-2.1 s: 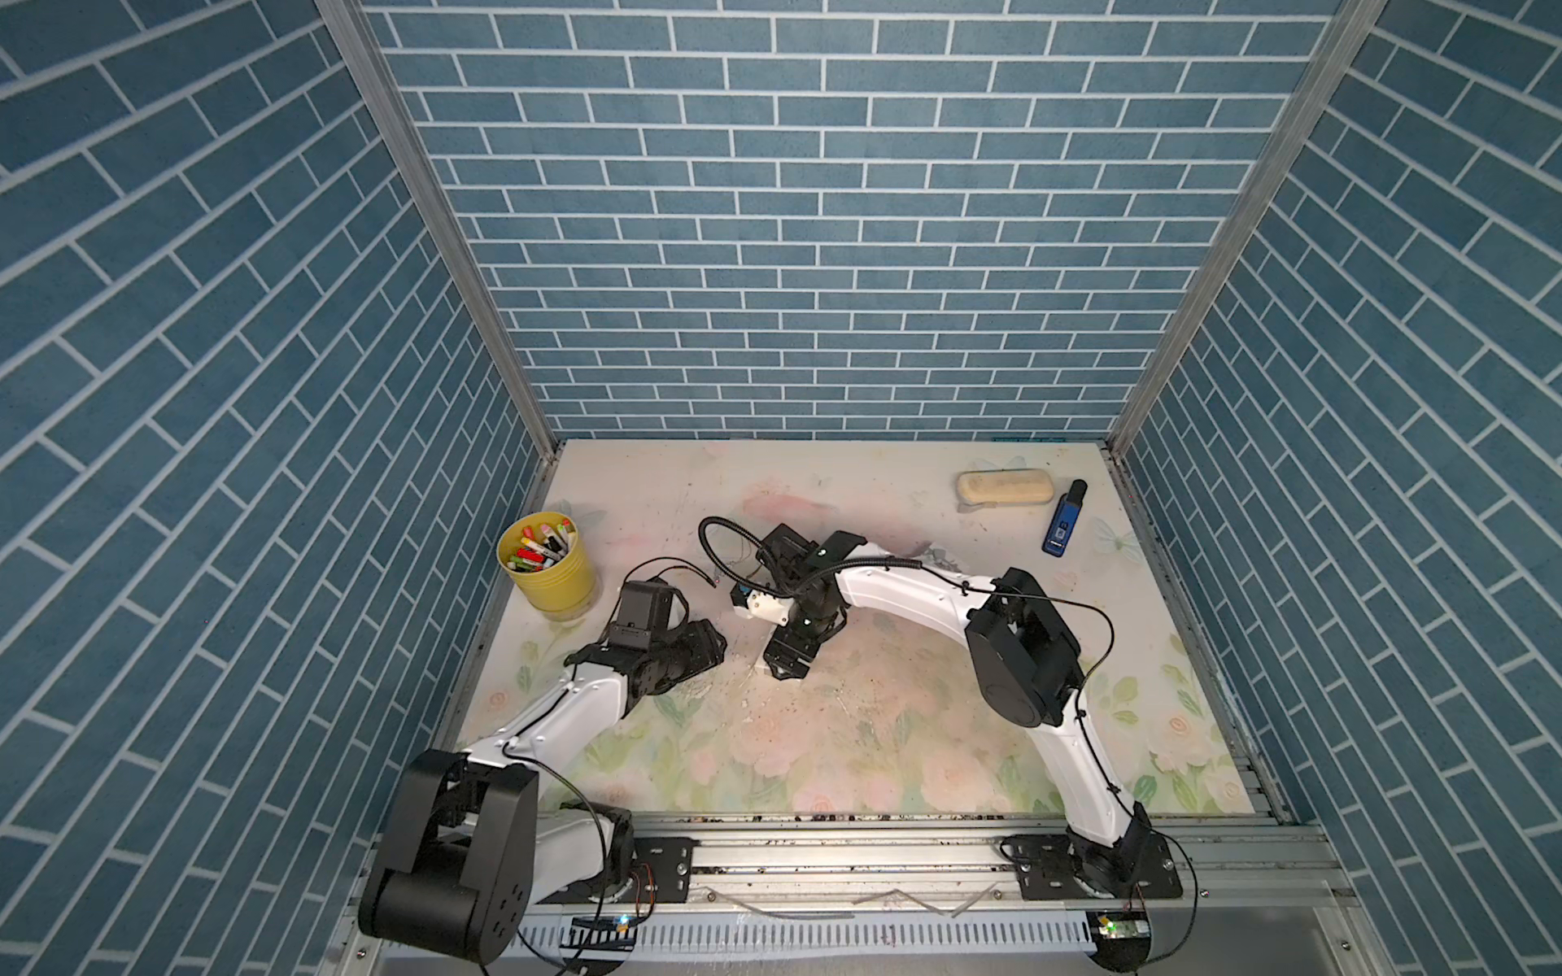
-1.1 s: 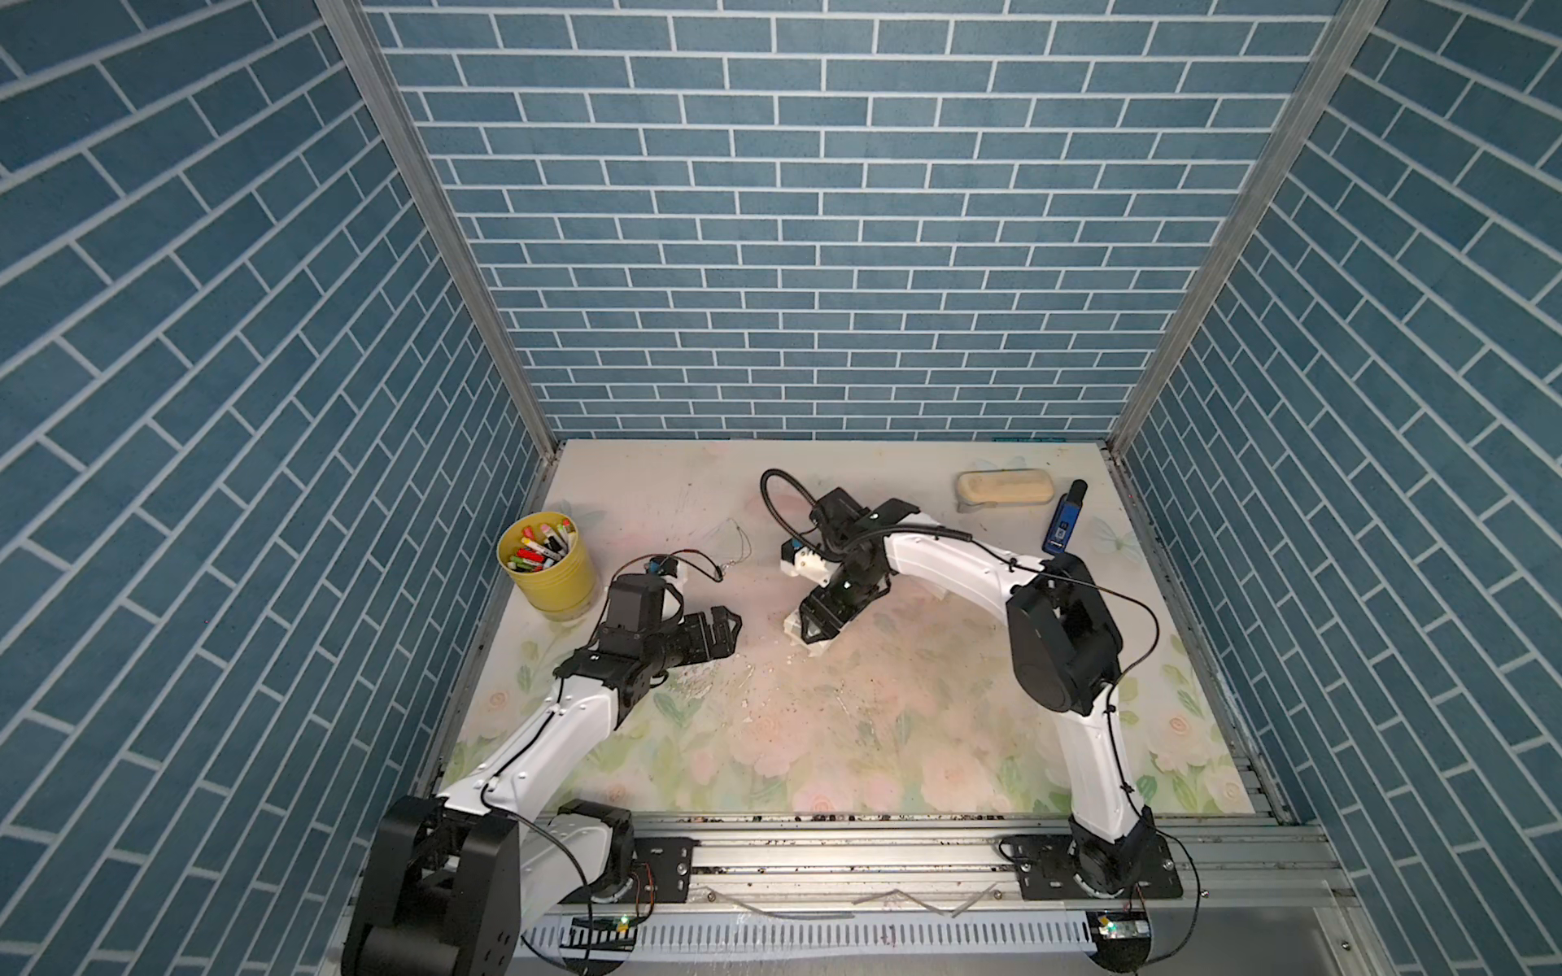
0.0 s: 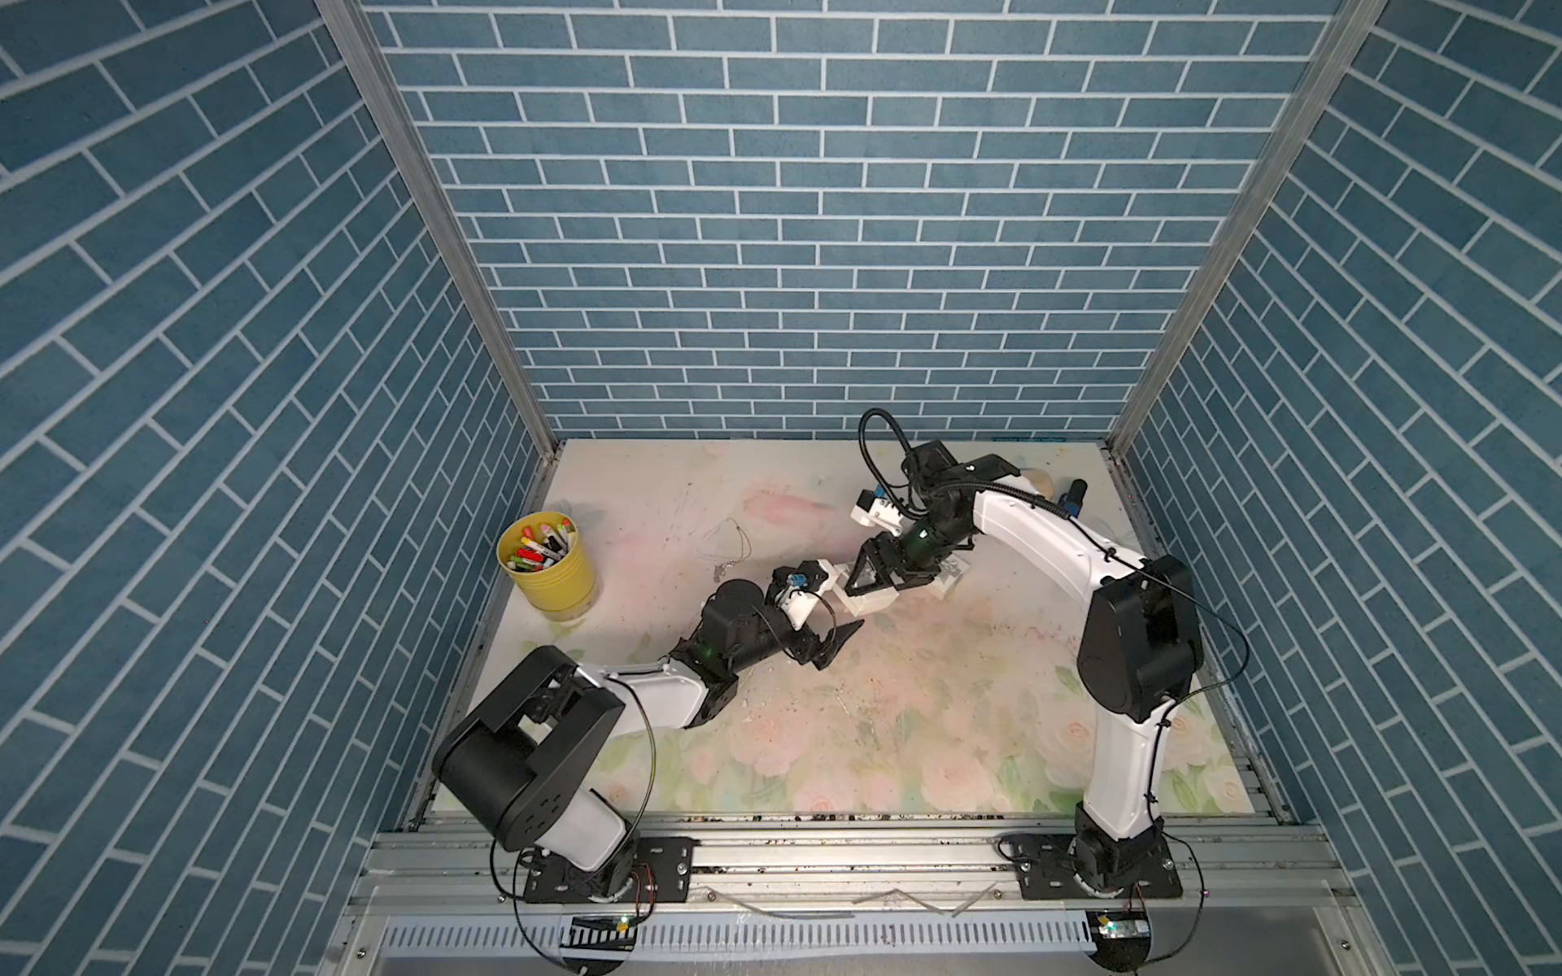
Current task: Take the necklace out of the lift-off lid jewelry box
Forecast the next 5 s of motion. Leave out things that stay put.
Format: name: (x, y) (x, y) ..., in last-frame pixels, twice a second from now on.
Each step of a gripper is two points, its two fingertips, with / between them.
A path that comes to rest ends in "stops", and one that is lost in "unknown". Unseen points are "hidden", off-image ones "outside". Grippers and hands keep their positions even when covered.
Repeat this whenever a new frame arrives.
white jewelry box base: (864, 593) (864, 593) (865, 594) (855, 602) (846, 611) (845, 607) (847, 602) (848, 601) (851, 604) (856, 618) (850, 642)
white box lid with bow: (866, 588) (867, 588) (873, 587) (888, 580) (900, 586) (905, 617) (903, 615) (903, 615) (903, 615) (903, 615) hidden
gray foam insert: hidden hidden hidden (856, 600) (849, 609) (847, 604) (850, 600) (851, 599) (853, 602) (856, 616) (850, 642)
thin silver necklace: hidden hidden hidden hidden (849, 609) (847, 604) (850, 600) (851, 599) (853, 602) (856, 616) (850, 642)
robot's left gripper: (826, 577)/(862, 623) (840, 581)/(866, 617) (842, 583)/(867, 617) (835, 592)/(860, 626) (822, 604)/(848, 638) (822, 602)/(848, 636) (827, 595)/(852, 631) (828, 591)/(853, 628) (826, 590)/(854, 632) (766, 595)/(816, 630) (743, 625)/(797, 641)
robot's right gripper: (850, 592)/(876, 591) (852, 594)/(879, 594) (855, 593)/(883, 594) (869, 583)/(899, 585) (881, 594)/(916, 592) (893, 607)/(935, 603) (878, 580)/(904, 583) (871, 594)/(882, 595) (870, 594)/(871, 594) (877, 618)/(878, 618) (869, 635)/(880, 631)

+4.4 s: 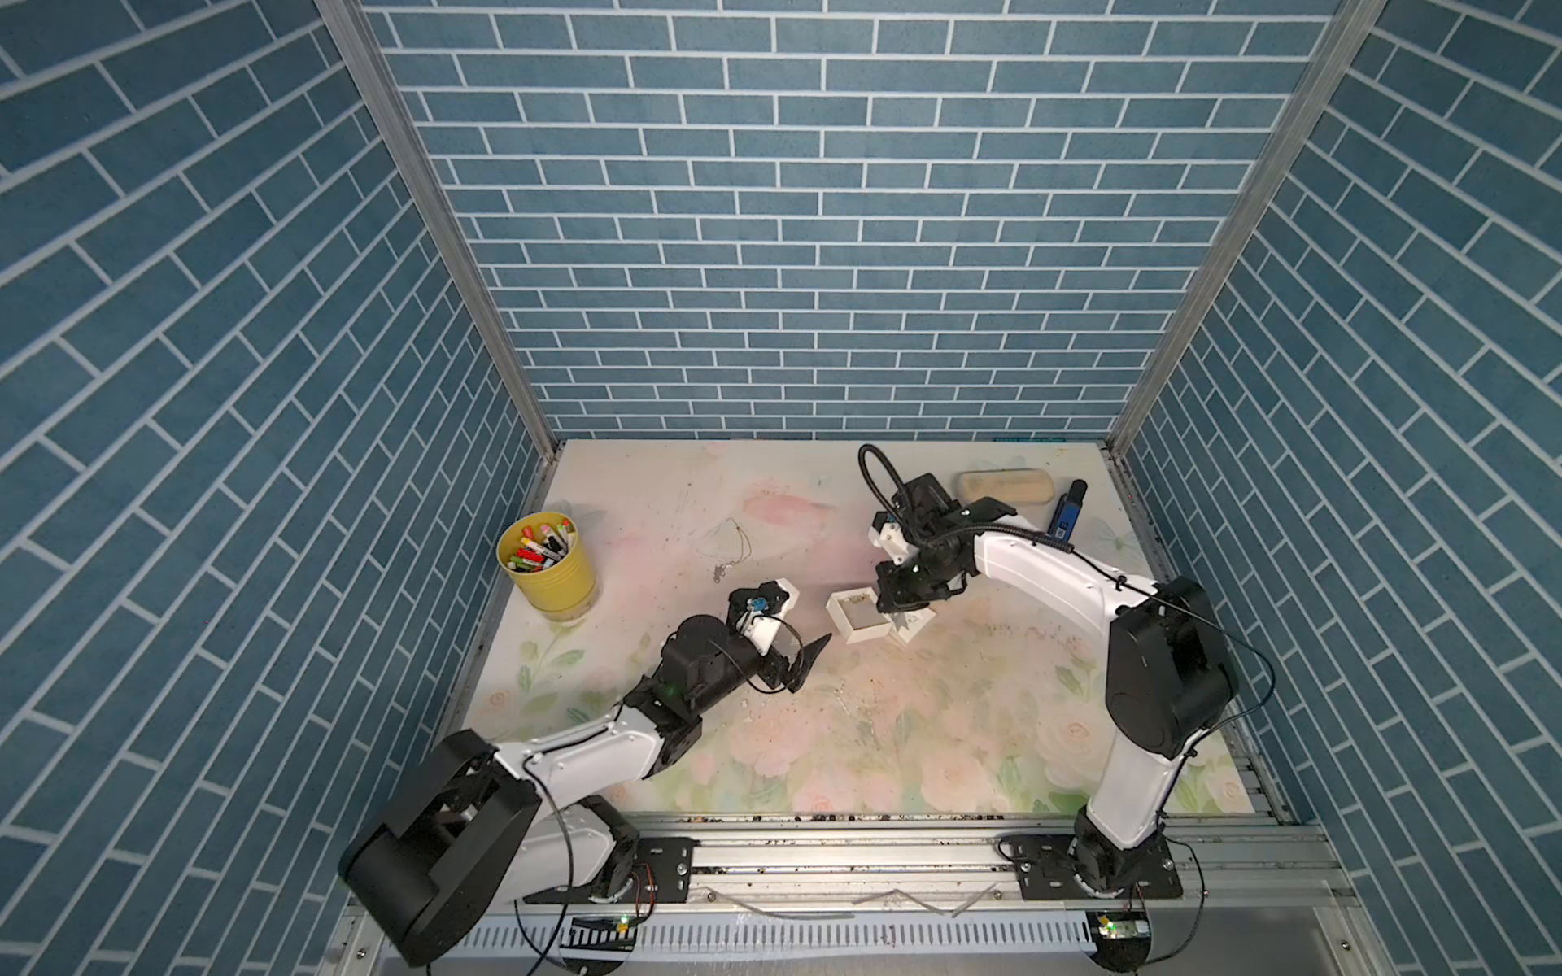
robot's left gripper: (783, 592)/(829, 636) (744, 620)/(798, 637) (750, 641)/(789, 646) (770, 648)/(806, 648) (776, 648)/(811, 648) (791, 646)/(821, 644) (799, 642)/(827, 640) (802, 625)/(835, 626) (820, 607)/(844, 611) (843, 585)/(860, 586) (853, 584)/(860, 584)
robot's right gripper: (879, 609)/(880, 609) (871, 635)/(878, 633) (868, 620)/(888, 615) (849, 636)/(874, 628) (845, 651)/(870, 643) (852, 650)/(854, 650) (851, 642)/(852, 641) (852, 627)/(854, 626) (854, 593)/(856, 593) (857, 580)/(858, 579) (858, 577)/(859, 576)

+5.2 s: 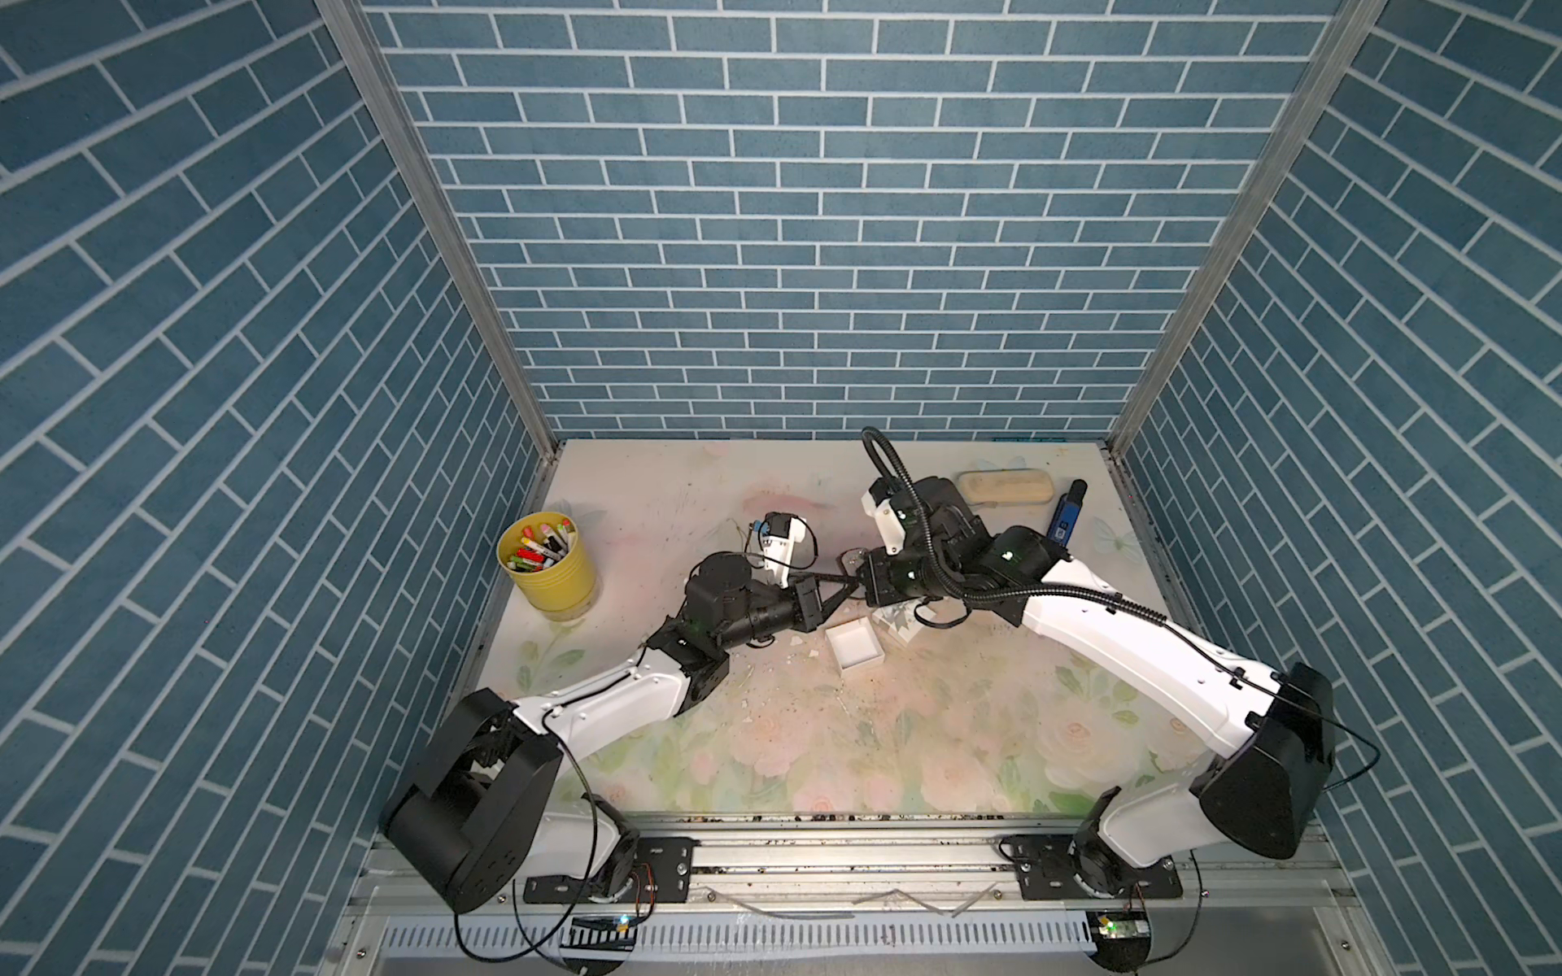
gray foam insert: (849, 581) (849, 566) (849, 551) (843, 540) (827, 534) (825, 532) (825, 532) (825, 532) (825, 529) (825, 535) (816, 573)
thin silver necklace: (849, 581) (850, 565) (851, 549) (845, 539) (830, 537) (827, 534) (827, 534) (827, 534) (827, 532) (831, 534) (841, 523)
robot's left gripper: (854, 583)/(857, 583) (850, 574)/(850, 575) (832, 557)/(834, 557) (822, 549)/(823, 550) (811, 555)/(812, 556) (807, 549)/(808, 551) (802, 548)/(803, 549) (803, 547)/(804, 548) (804, 547)/(805, 549) (804, 551)/(805, 553) (803, 590)/(804, 592)
robot's right gripper: (859, 575)/(860, 575) (857, 570)/(879, 566) (879, 567)/(904, 556) (861, 584)/(889, 563) (824, 570)/(851, 547) (826, 548)/(828, 546) (841, 551)/(842, 550) (815, 574)/(833, 554) (820, 544)/(825, 539) (833, 530)/(834, 529) (841, 486)/(842, 485)

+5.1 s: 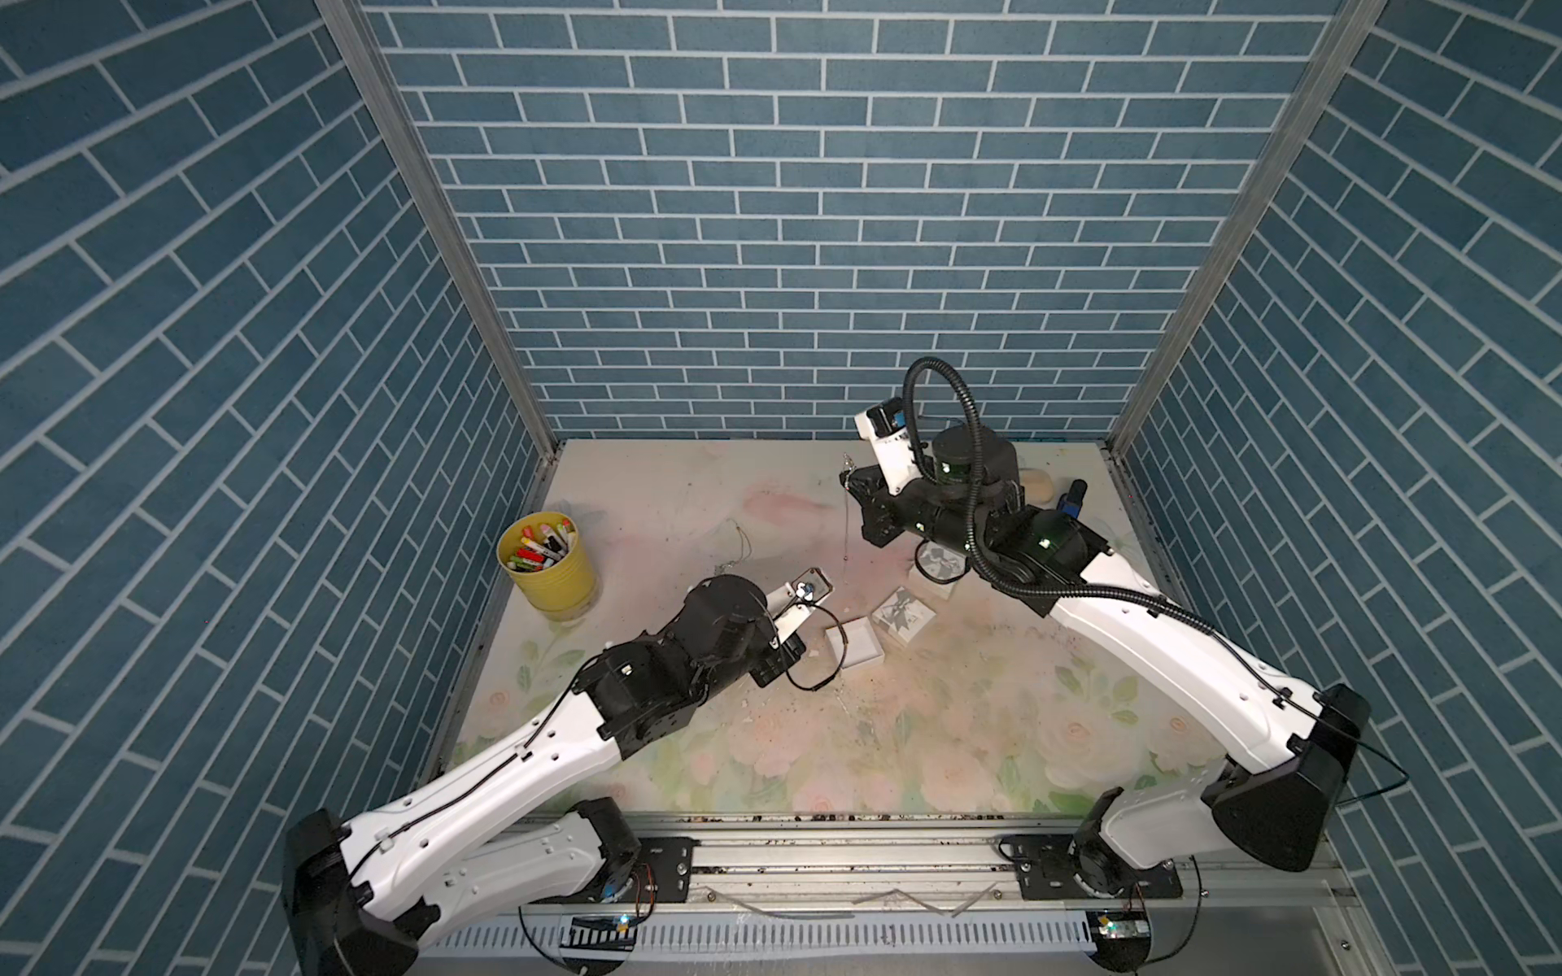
gray foam insert: (813, 586) (769, 595) (725, 593) (750, 598) (764, 594) (789, 560) (820, 525) (822, 539) (850, 587) (859, 635) (855, 639)
thin silver necklace: (844, 520) (808, 575) (761, 622) (783, 586) (794, 567) stops
robot's left gripper: (800, 608)/(800, 609) (764, 625)/(765, 626) (722, 624)/(723, 625) (744, 628)/(745, 628) (760, 626)/(762, 627) (783, 585)/(784, 585) (810, 547)/(811, 548) (801, 546)/(806, 548) (777, 581)/(795, 582) (790, 649)/(804, 647) (804, 654)/(814, 652)
robot's right gripper: (844, 477)/(845, 477) (810, 544)/(811, 543) (768, 602)/(769, 601) (798, 548)/(799, 547) (813, 531)/(837, 525) (849, 535)/(874, 530) (833, 532)/(844, 531) (827, 517)/(827, 517) (861, 560)/(862, 560) (863, 621)/(863, 621) (859, 618)/(859, 618)

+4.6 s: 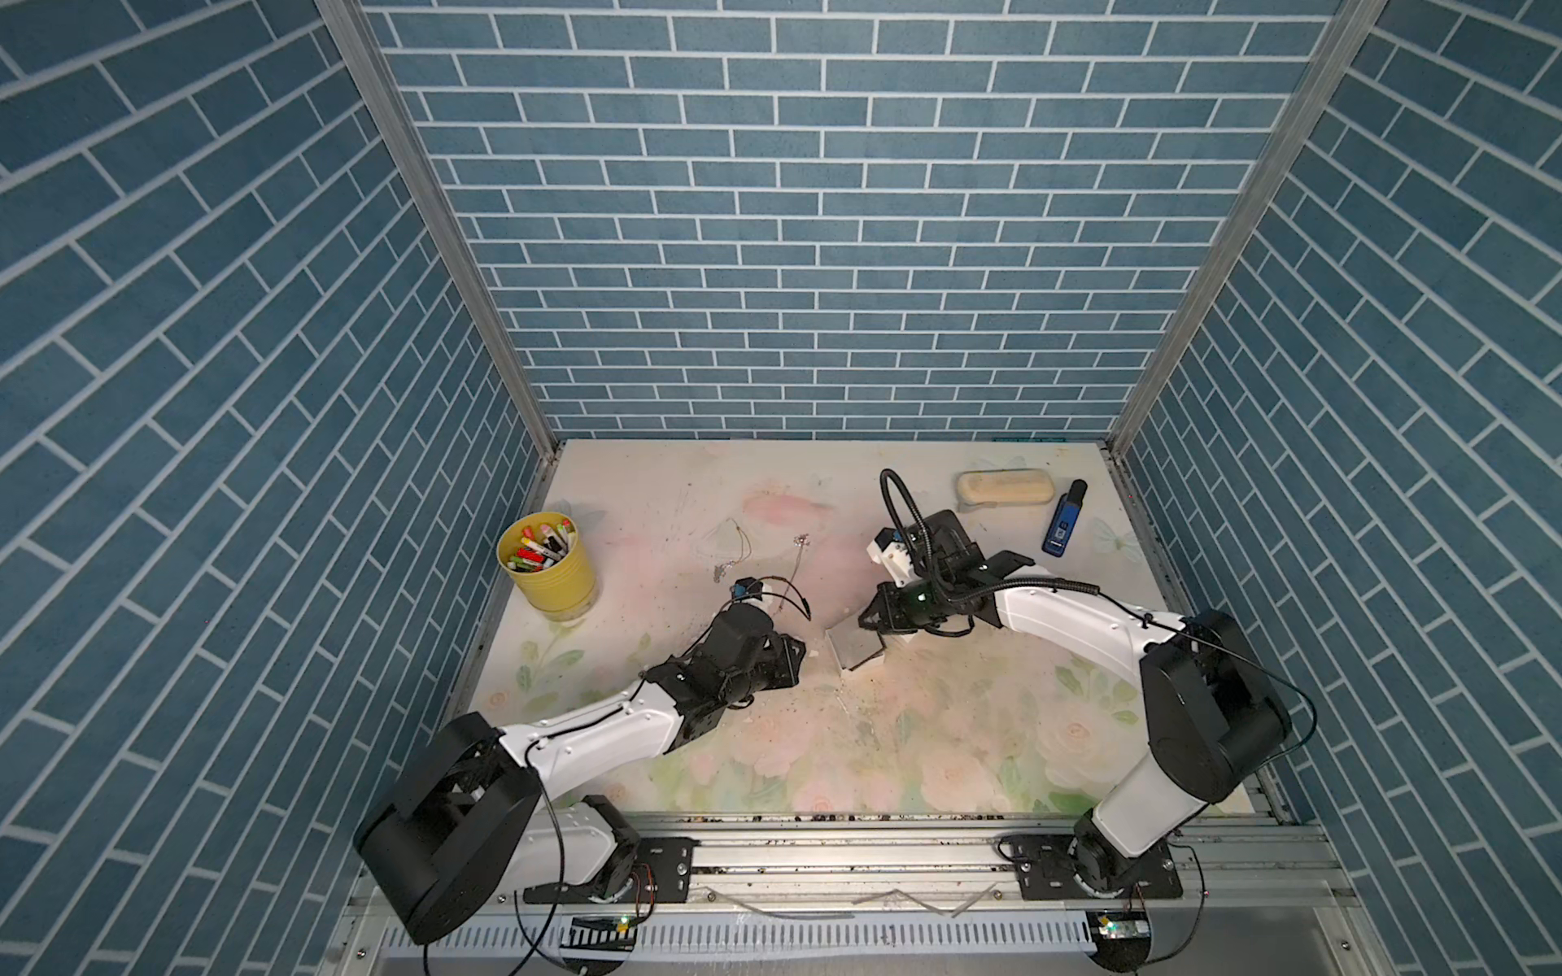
robot's left gripper: (791, 650)/(805, 648) (805, 654)/(814, 652) (812, 660)/(821, 658) stops
robot's right gripper: (862, 621)/(863, 621) (858, 618)/(859, 618) (857, 627)/(857, 627) (856, 633)/(857, 633) (851, 631)/(877, 630) (865, 620)/(889, 617) (873, 651)/(882, 649) (867, 663)/(874, 661) (860, 651)/(877, 646) stops

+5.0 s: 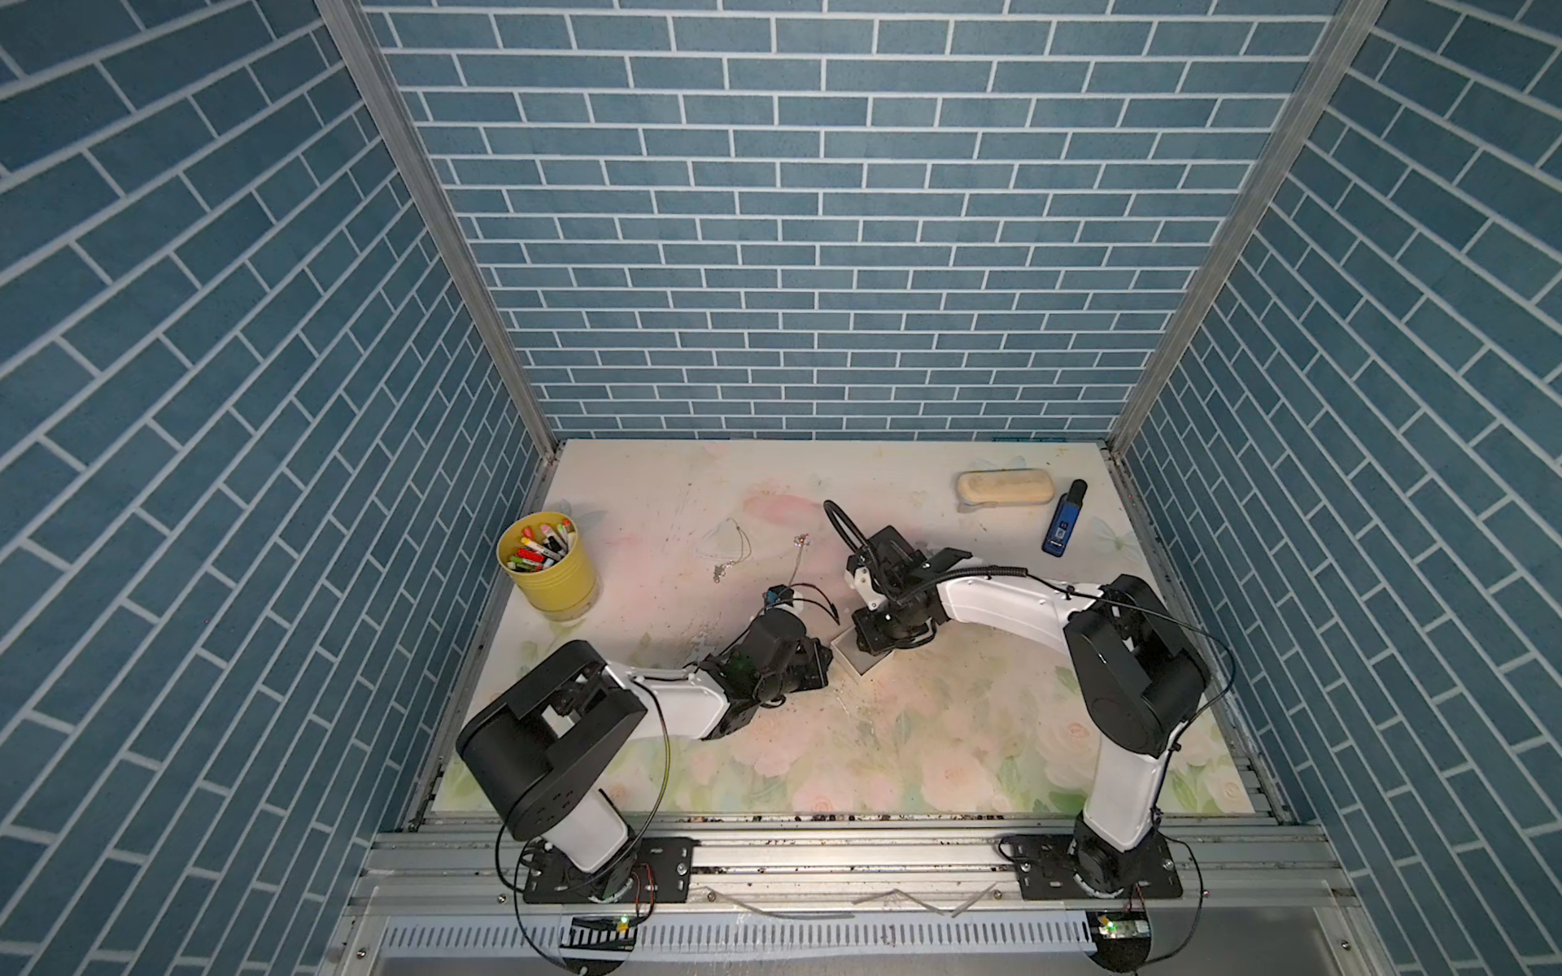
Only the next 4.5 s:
robot's right gripper: (859, 647)/(872, 642) (857, 646)/(876, 638) (891, 608)/(923, 595) (893, 623)/(925, 605) (890, 625)/(920, 604) (891, 628)/(919, 607) (885, 632)/(914, 609) (886, 631)/(912, 613) (890, 613)/(920, 602) (866, 634)/(897, 627)

